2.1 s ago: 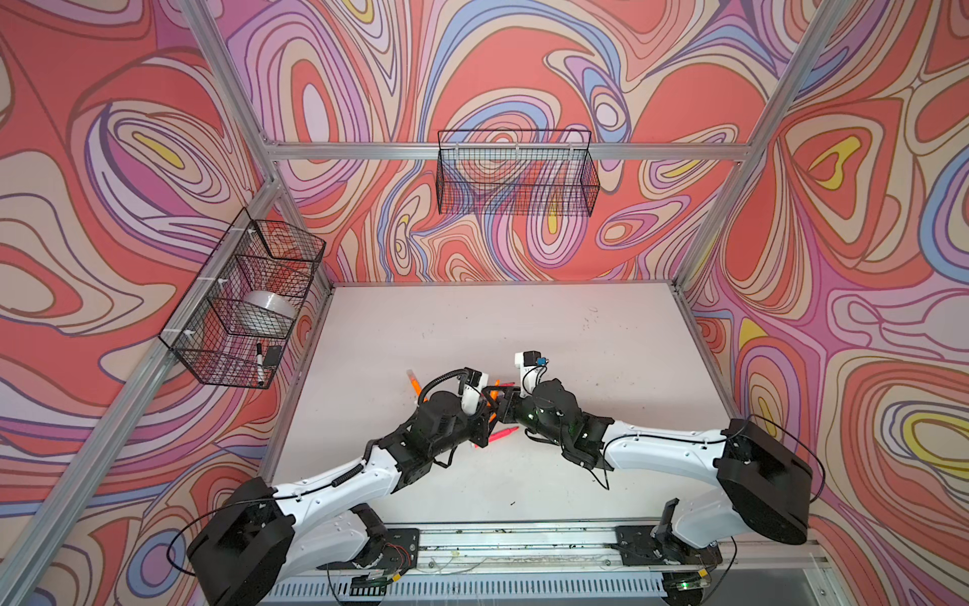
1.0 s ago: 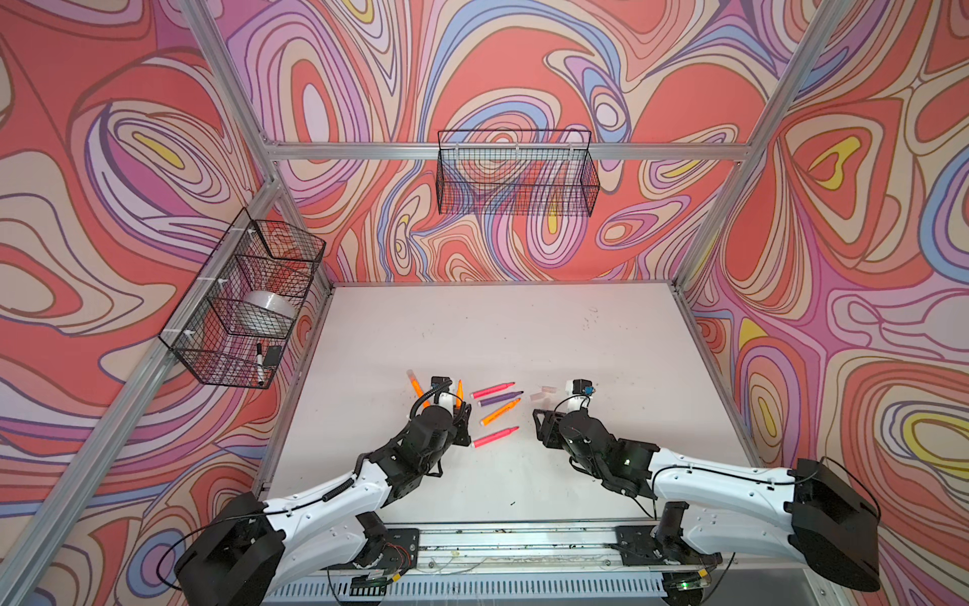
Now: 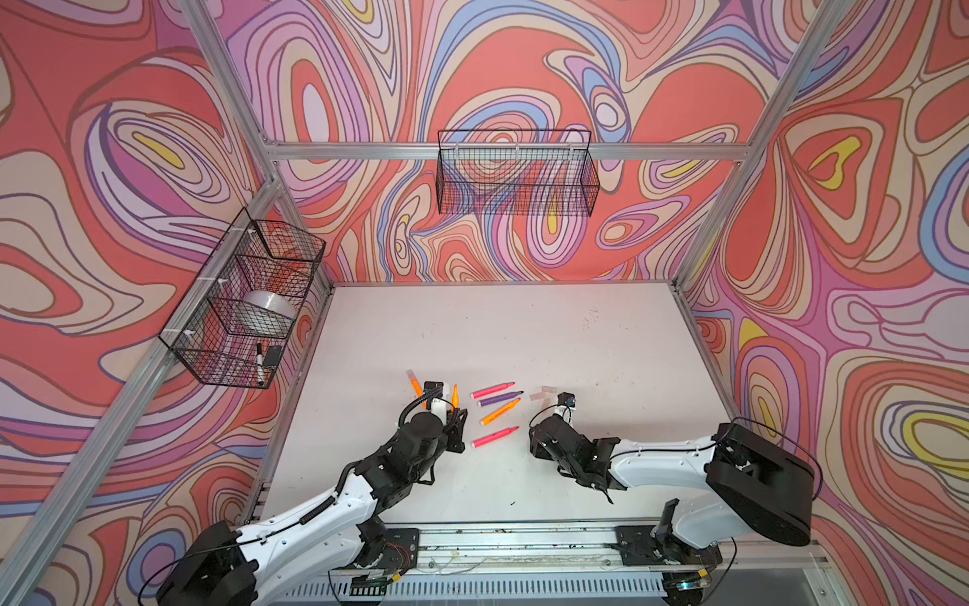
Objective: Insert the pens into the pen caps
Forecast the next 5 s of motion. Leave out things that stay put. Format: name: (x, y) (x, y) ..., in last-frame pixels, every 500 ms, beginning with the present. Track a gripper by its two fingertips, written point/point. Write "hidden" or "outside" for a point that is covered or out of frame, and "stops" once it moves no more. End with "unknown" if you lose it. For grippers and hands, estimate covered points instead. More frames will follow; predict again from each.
orange pen: (454, 405) (454, 405) (454, 405) (454, 405) (454, 405) (454, 405) (454, 401) (459, 383) (465, 383) (480, 393) (496, 403)
robot's left gripper: (461, 411)/(465, 411) (461, 411)/(465, 411) (461, 411)/(465, 412) (459, 411)/(463, 411) (459, 411)/(463, 411) (459, 411)/(463, 411) (458, 410)/(462, 410) (467, 395)/(472, 395) (480, 412)/(483, 413) (516, 424)/(519, 427) (511, 417)/(514, 419)
robot's right gripper: (530, 431)/(548, 434) (529, 425)/(544, 427) (529, 429)/(544, 428) (530, 428)/(541, 426) (532, 430)/(541, 428) (533, 429)/(540, 428) (537, 432)/(541, 431) (515, 391)/(518, 391) (520, 337)/(523, 337) (518, 338)/(521, 337) (514, 352)/(516, 352)

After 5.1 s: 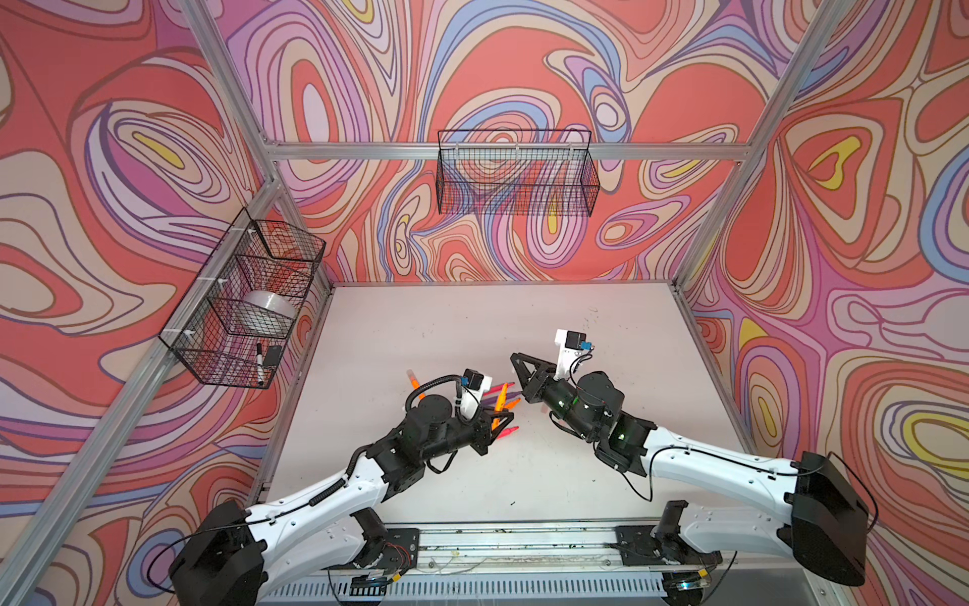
orange pen: (500, 406) (497, 405) (494, 405) (491, 405) (483, 406) (478, 407) (482, 409) (487, 413) (484, 412) stops
translucent orange pen cap: hidden hidden hidden (497, 373) (487, 378) (482, 381) (486, 387) (492, 394) (490, 394) (488, 394) hidden
robot's left gripper: (509, 414)/(513, 416) (505, 414)/(508, 416) (504, 413)/(508, 415) (501, 411)/(505, 413) (493, 408)/(496, 410) (491, 407)/(494, 409) (494, 409)/(498, 411) (496, 414)/(500, 417) (492, 411)/(497, 414) stops
robot's right gripper: (513, 355)/(516, 355) (507, 359)/(509, 359) (500, 364)/(502, 365) (496, 367)/(498, 367) (485, 371)/(487, 371) (474, 378)/(482, 377) (501, 366)/(515, 363) (480, 365)/(495, 363) (486, 365)/(498, 363) (479, 370)/(481, 370) (475, 377)/(477, 377)

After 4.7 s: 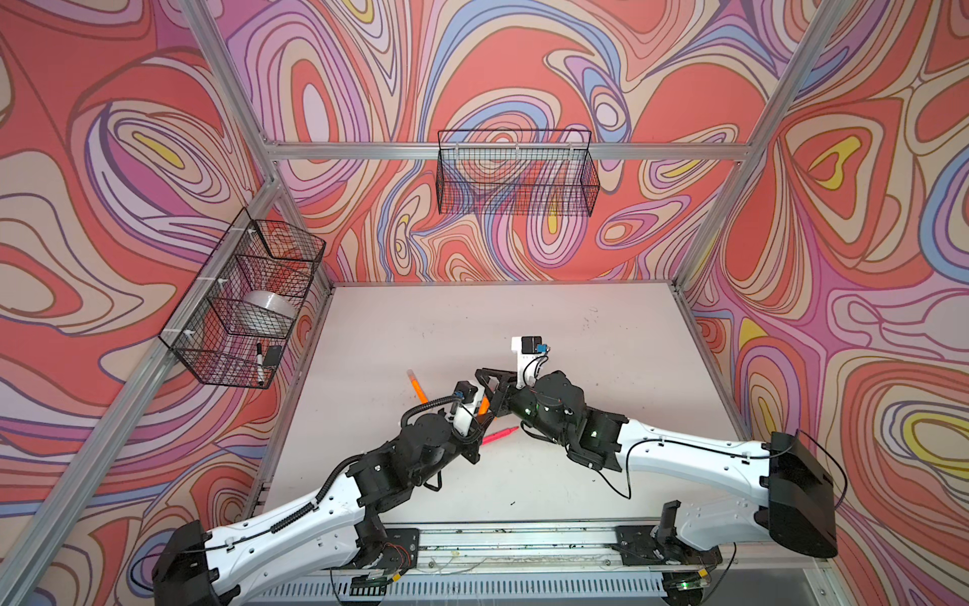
orange pen: (480, 414) (477, 420) (478, 413) (477, 411) (465, 412) (449, 412) hidden hidden hidden hidden (421, 401)
robot's left gripper: (489, 409)/(494, 412) (490, 416)/(493, 419) (500, 413)/(502, 416) (485, 402)/(489, 406) (462, 384)/(466, 385) (442, 418)/(447, 418) (437, 426)/(441, 426) (443, 405)/(447, 405) (434, 399)/(441, 398) (433, 398)/(441, 396) (422, 401)/(429, 400)
robot's right gripper: (477, 373)/(479, 372) (474, 379)/(477, 378) (488, 376)/(490, 376) (482, 376)/(485, 377) (470, 413)/(492, 412) (526, 383)/(560, 387) (600, 365)/(639, 377) (607, 363)/(644, 375) stops

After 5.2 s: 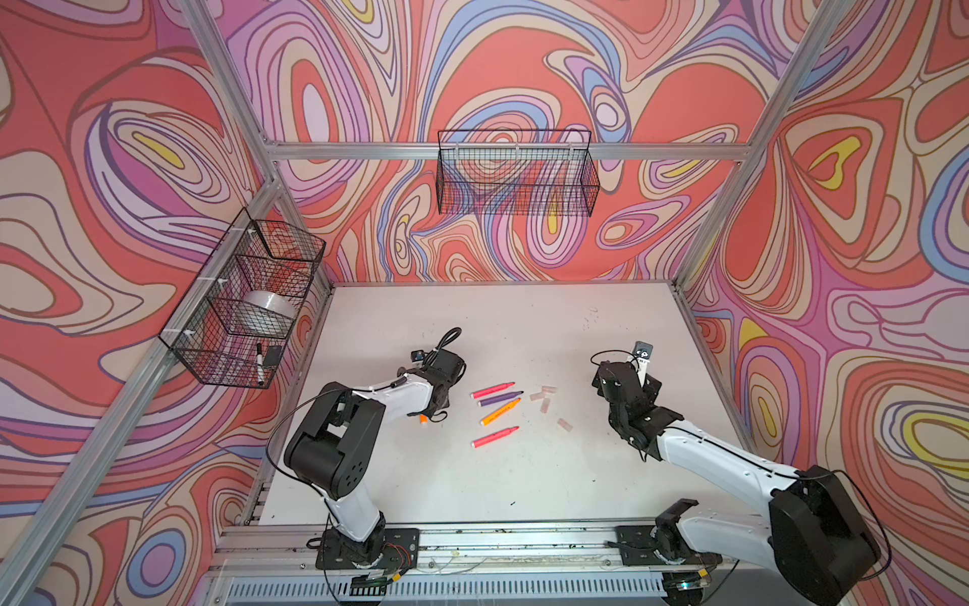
pink pen: (495, 436) (495, 436) (495, 436) hidden hidden hidden hidden hidden (503, 391) stops
robot's left gripper: (418, 400)/(424, 399) (419, 388)/(430, 385) (477, 417)/(489, 422) (481, 428)/(495, 436) (488, 431)/(505, 442) (494, 436)/(506, 444) (496, 439)/(502, 443) (498, 434)/(500, 436) (499, 399)/(502, 401) (504, 400)/(507, 401) (507, 403)/(509, 405)
robot's right gripper: (608, 363)/(643, 375) (608, 363)/(643, 375) (608, 363)/(643, 375) (608, 363)/(642, 375) (608, 363)/(642, 375) (608, 364)/(642, 375) (608, 364)/(642, 376) (606, 364)/(639, 377) (520, 396)/(537, 397) (510, 388)/(521, 388) (501, 384)/(503, 384)

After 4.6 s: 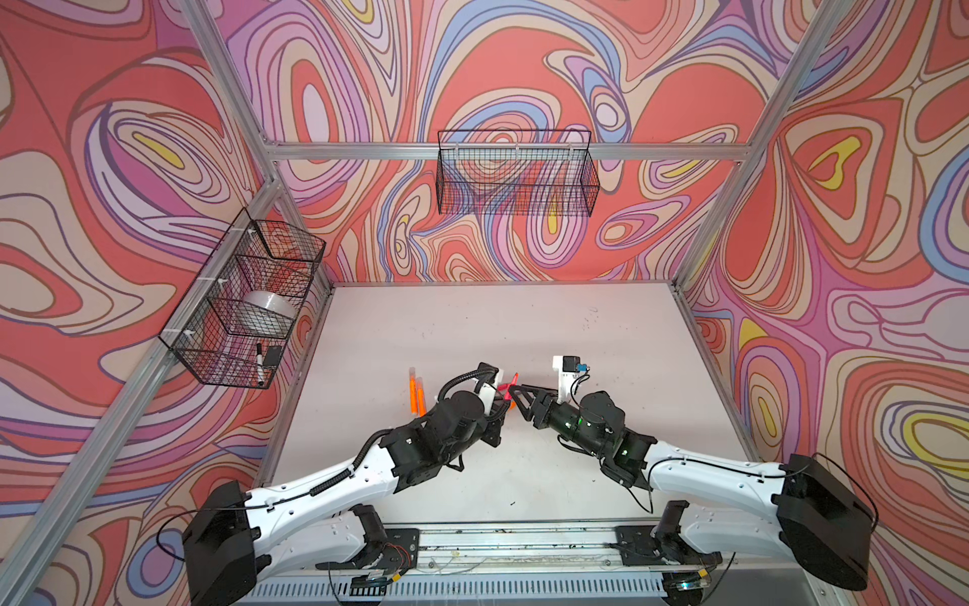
pink pen: (506, 392) (508, 395) (510, 397) (506, 396) (488, 393) (447, 388) (471, 383) (483, 393) (492, 401) stops
robot's left gripper: (505, 400)/(508, 402) (507, 404)/(510, 405) (506, 405)/(512, 408) (505, 406)/(511, 409) (494, 402)/(499, 404) (443, 404)/(447, 404) (479, 399)/(484, 400) (499, 422)/(504, 424) stops
robot's right gripper: (510, 387)/(520, 387) (501, 385)/(503, 385) (500, 387)/(502, 387) (494, 386)/(496, 386) (493, 387)/(512, 388) (549, 390)/(582, 395) (557, 401)/(588, 404) (557, 413)/(579, 414) (561, 428)/(573, 429) (571, 424)/(580, 425) (578, 430)/(586, 431)

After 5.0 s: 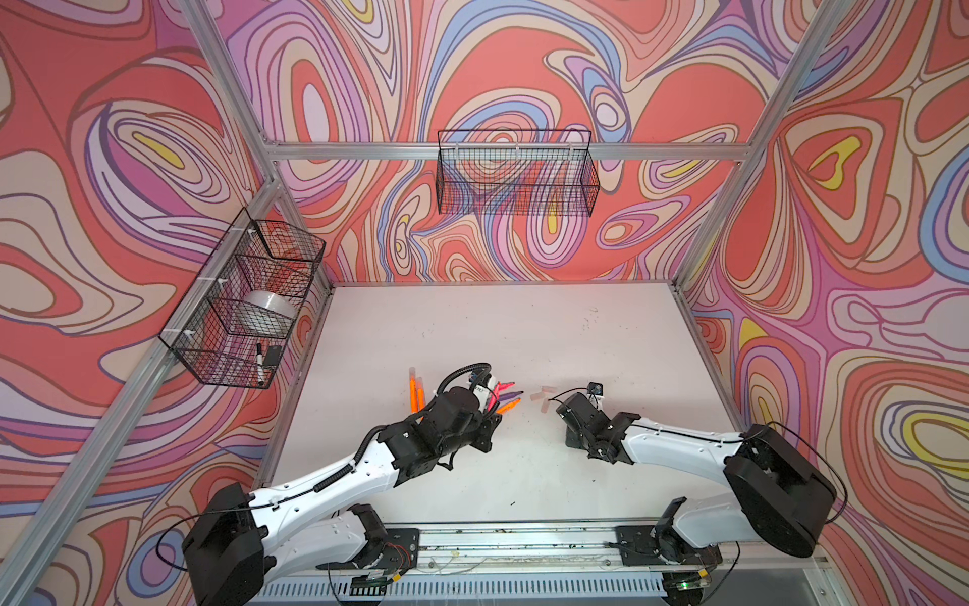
pink pen: (492, 401) (491, 401) (489, 400) (489, 400) (489, 400) (484, 398) (481, 411) (486, 433) (503, 441) (523, 448) (522, 445)
robot's left gripper: (496, 416)/(500, 417) (495, 415)/(500, 417) (495, 413)/(499, 415) (495, 413)/(499, 415) (494, 413)/(499, 415) (494, 412)/(498, 414) (483, 430)/(487, 430) (490, 446)/(494, 447) (516, 452)/(519, 454) (533, 462)/(537, 465) (533, 455)/(536, 457)
robot's right gripper: (578, 430)/(586, 431) (581, 428)/(587, 429) (583, 418)/(587, 419) (575, 403)/(586, 405) (569, 413)/(580, 414) (571, 412)/(575, 413) (575, 398)/(579, 399) (566, 363)/(569, 364) (546, 381)/(549, 381) (545, 382)/(547, 382) (530, 393)/(532, 393)

